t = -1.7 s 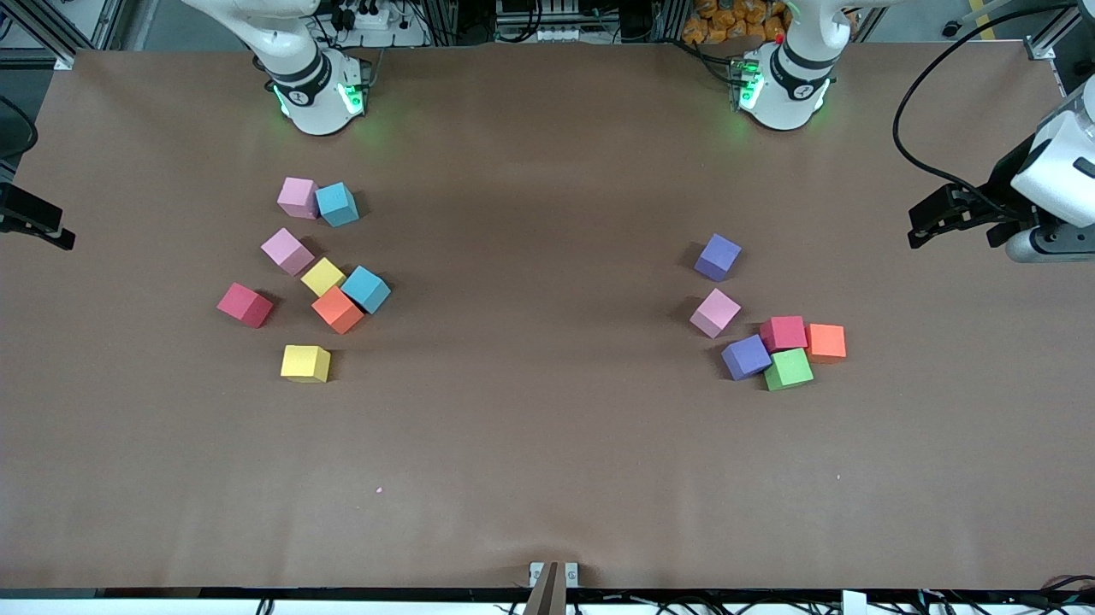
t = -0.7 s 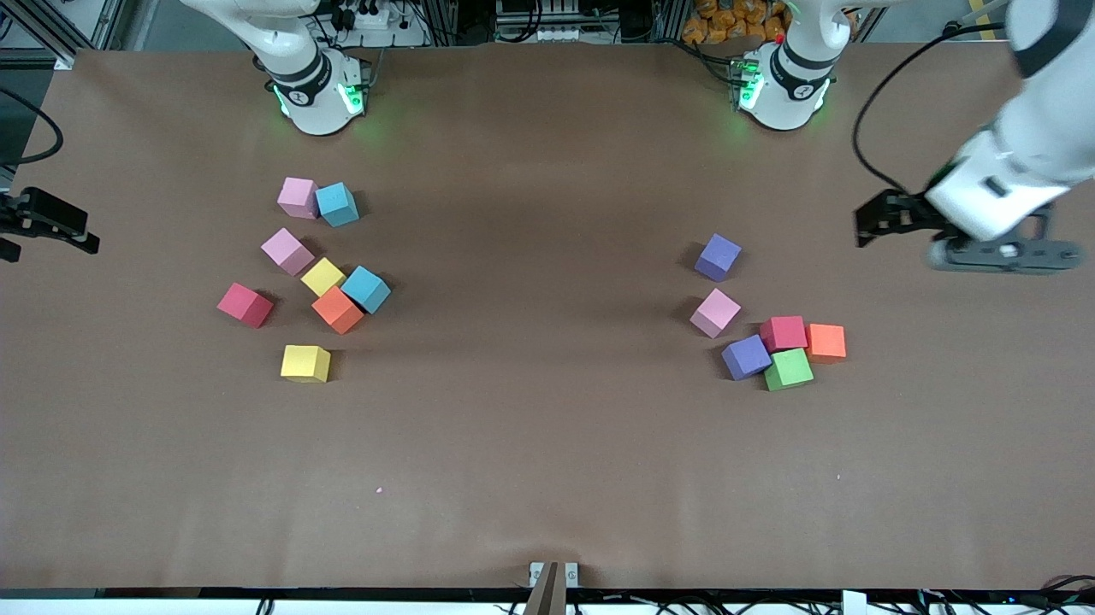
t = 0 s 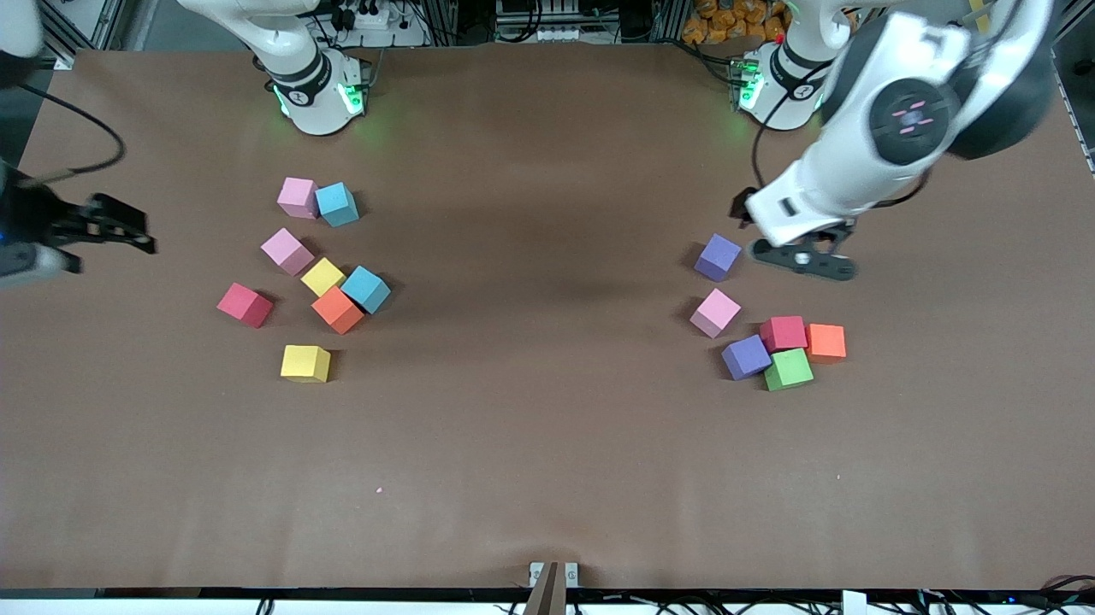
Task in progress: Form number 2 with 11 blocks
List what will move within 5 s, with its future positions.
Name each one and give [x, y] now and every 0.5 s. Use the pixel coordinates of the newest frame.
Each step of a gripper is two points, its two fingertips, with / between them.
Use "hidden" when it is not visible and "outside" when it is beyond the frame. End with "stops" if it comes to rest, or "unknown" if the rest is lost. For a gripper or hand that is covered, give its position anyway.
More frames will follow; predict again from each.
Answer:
robot's left gripper: [743, 225]/[801, 239] [710, 230]/[760, 246] [706, 235]/[752, 252] [702, 239]/[744, 257] [697, 243]/[738, 261] [694, 245]/[735, 262] [700, 247]/[739, 265] [702, 250]/[734, 265] [704, 253]/[728, 263] [670, 243]/[695, 250] [626, 220]/[651, 225]
robot's right gripper: [84, 266]/[152, 249] [172, 317]/[230, 300] [213, 349]/[266, 333] [258, 369]/[305, 356] [279, 368]/[323, 359] [283, 365]/[327, 360] [289, 364]/[332, 360] [297, 364]/[328, 361] [296, 369]/[323, 367] [294, 370]/[322, 366] [291, 352]/[320, 347]

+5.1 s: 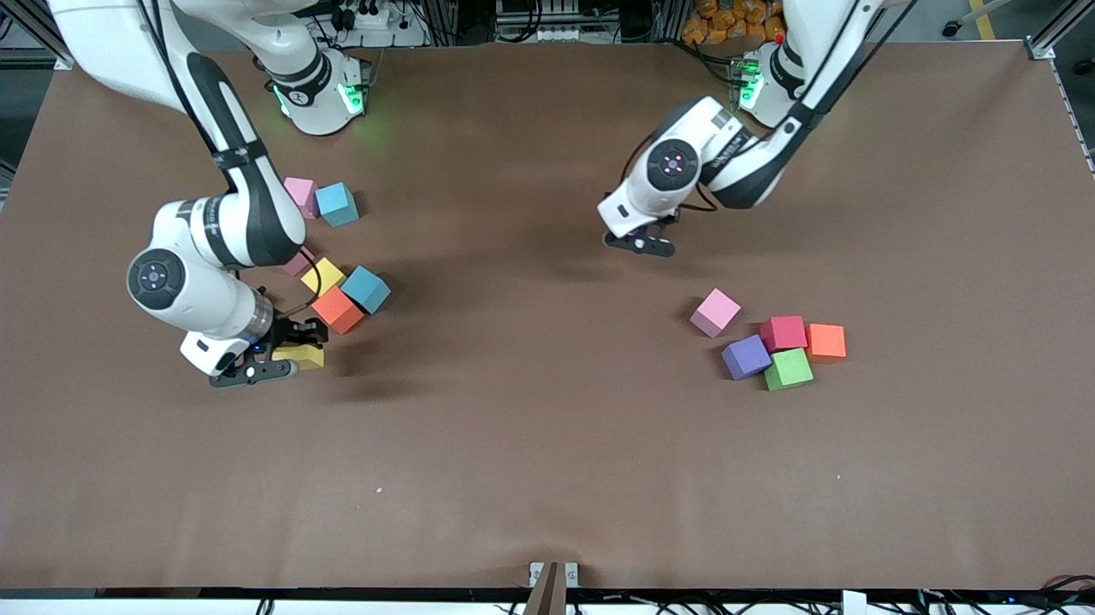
yellow cube: [299, 350] [298, 336] [297, 324] [296, 319] [296, 314] [296, 313] [299, 311] [314, 305] [365, 288] [430, 266] [478, 247]
robot's left gripper: [618, 215]/[643, 219] [575, 200]/[600, 202] [558, 201]/[583, 200] [547, 196]/[571, 196] [546, 194]/[570, 194] [542, 193]/[574, 194] [532, 199]/[574, 201] [558, 237]/[603, 234] [609, 283]/[655, 271] [665, 319]/[707, 296] [686, 329]/[722, 297]
robot's right gripper: [289, 349]/[318, 344] [286, 334]/[315, 325] [285, 327]/[314, 317] [283, 321]/[312, 311] [283, 314]/[311, 304] [284, 313]/[312, 304] [285, 313]/[313, 303] [299, 312]/[325, 298] [355, 299]/[378, 280] [421, 276]/[436, 251] [471, 263]/[476, 237]

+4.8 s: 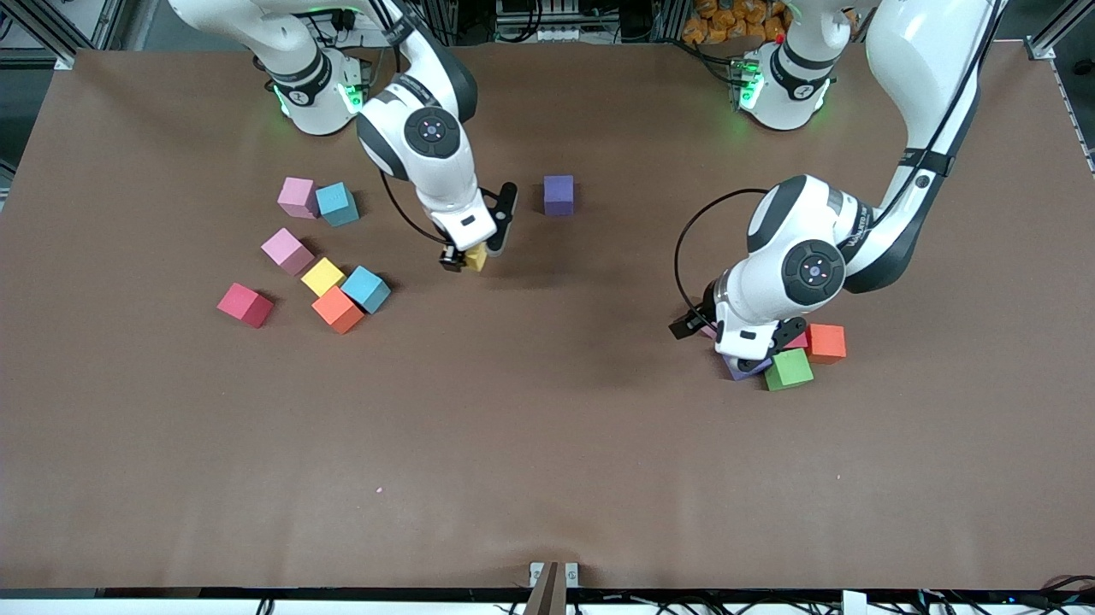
yellow cube: [471, 253] [490, 238] [509, 222] [522, 206] [523, 202] [525, 198] stops
robot's left gripper: [679, 326]/[718, 298] [688, 329]/[720, 294] [696, 328]/[725, 291] [703, 322]/[731, 287] [699, 325]/[726, 291] [699, 325]/[727, 292] [699, 325]/[728, 293] [701, 327]/[728, 297] [704, 324]/[722, 304] [693, 327]/[710, 305] [679, 324]/[695, 302]
robot's right gripper: [458, 265]/[466, 239] [491, 251]/[492, 226] [507, 237]/[508, 214] [519, 223]/[518, 200] [520, 219]/[518, 197] [522, 215]/[520, 192] [523, 214]/[521, 191] [527, 213]/[525, 191] stops

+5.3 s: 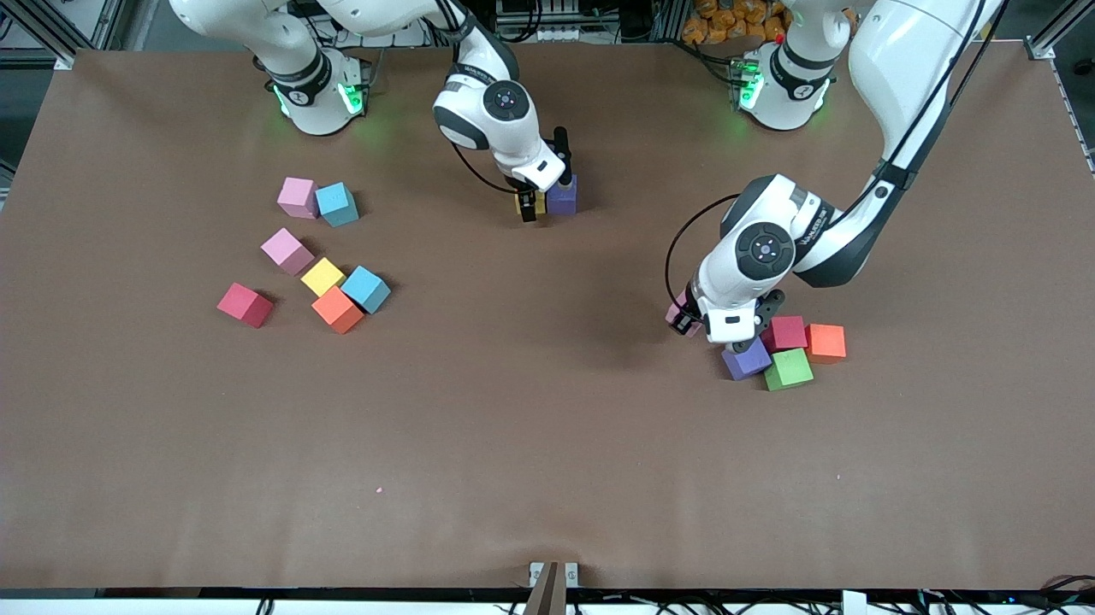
pink cube: [690, 313] [685, 308] [668, 294] [648, 278] [630, 263] [619, 248] [609, 229] [599, 212] [594, 204] stops
robot's left gripper: [679, 322]/[696, 300] [676, 321]/[690, 297] [662, 312]/[673, 286] [639, 292]/[646, 266] [622, 276]/[626, 250] [615, 260]/[617, 234] [606, 244]/[606, 219] [594, 225]/[592, 200] [591, 216]/[589, 192] stops
robot's right gripper: [530, 217]/[527, 182] [531, 218]/[528, 182] [529, 216]/[526, 179] [520, 208]/[518, 170] [477, 227]/[482, 186] [392, 270]/[413, 228] [310, 294]/[340, 254] [301, 292]/[331, 256] [290, 290]/[318, 255] [262, 284]/[290, 249] [263, 270]/[291, 236]

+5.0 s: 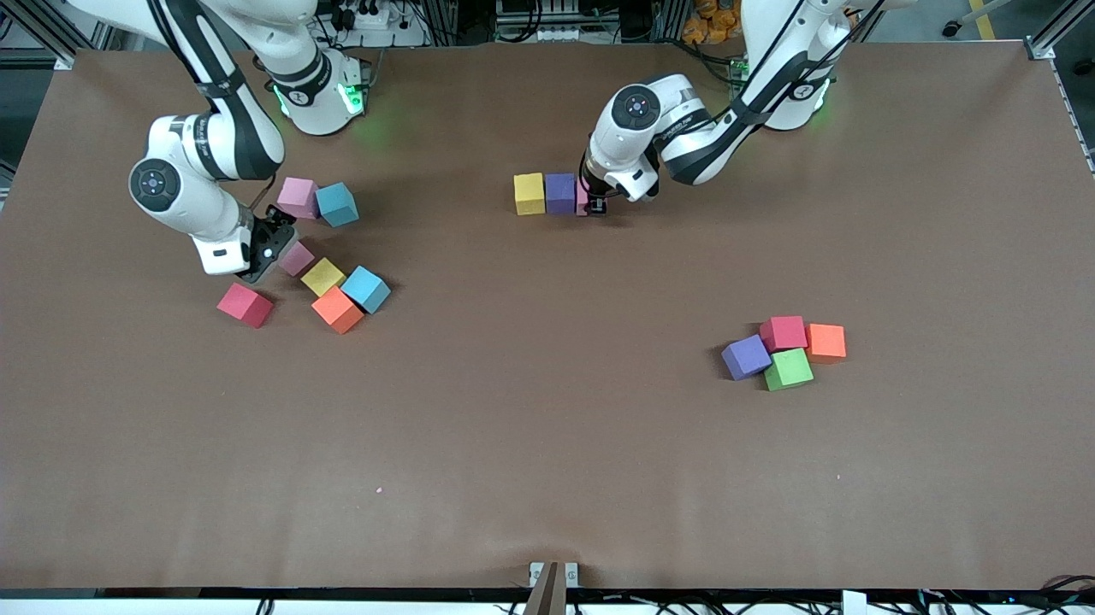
pink cube: [287, 251] [287, 251] [287, 251] [287, 251] [289, 251] [293, 249] [315, 254] [336, 258] [360, 261] [398, 256] [462, 248]
robot's left gripper: [589, 210]/[588, 186] [587, 207]/[587, 183] [587, 206]/[587, 182] [588, 207]/[587, 183] [588, 211]/[587, 179] [587, 215]/[587, 176] [587, 216]/[587, 177] [582, 211]/[583, 172] [587, 217]/[588, 178] [608, 251]/[615, 210] [646, 280]/[662, 239]
robot's right gripper: [263, 270]/[291, 236] [272, 262]/[299, 229] [273, 266]/[300, 233] [277, 265]/[304, 233] [275, 264]/[303, 232] [282, 259]/[299, 239] [269, 265]/[286, 244] [303, 275]/[323, 253] [341, 269]/[364, 249] [378, 261]/[401, 244] [444, 251]/[470, 238]

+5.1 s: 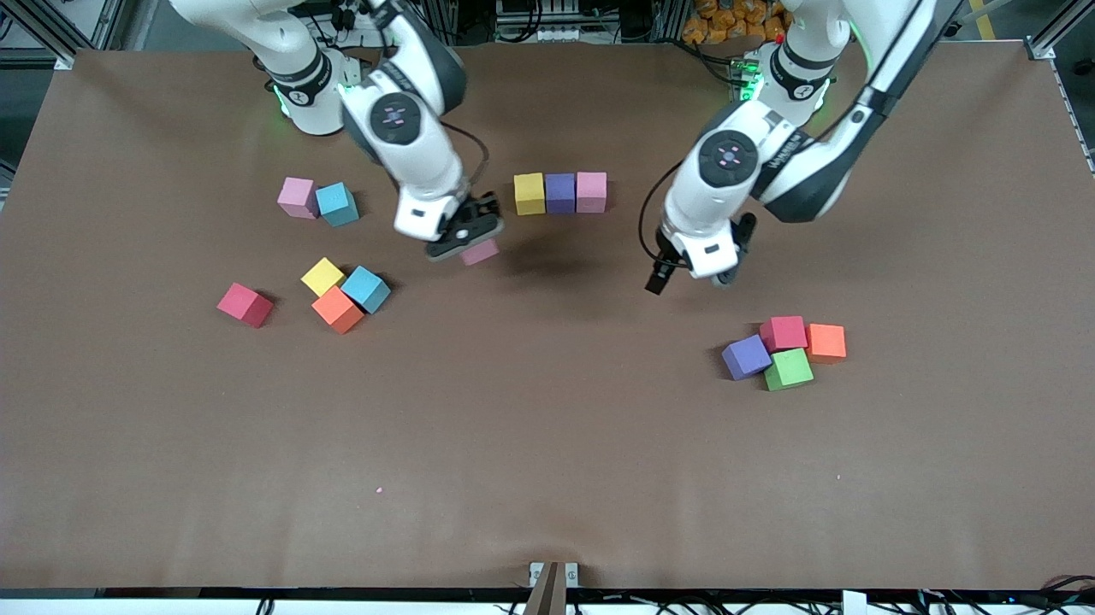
pink cube: [476, 246] [552, 238] [582, 239] [585, 234] [585, 231] stops
robot's left gripper: [654, 286]/[672, 244] [700, 307]/[727, 269] [730, 341]/[764, 306] [732, 356]/[770, 328] [732, 354]/[773, 330] [733, 358]/[775, 337] [735, 361]/[776, 341] [727, 361]/[768, 341] stops
robot's right gripper: [461, 247]/[487, 235] [538, 239]/[564, 231] [569, 238]/[595, 234] [572, 233]/[598, 230] stops

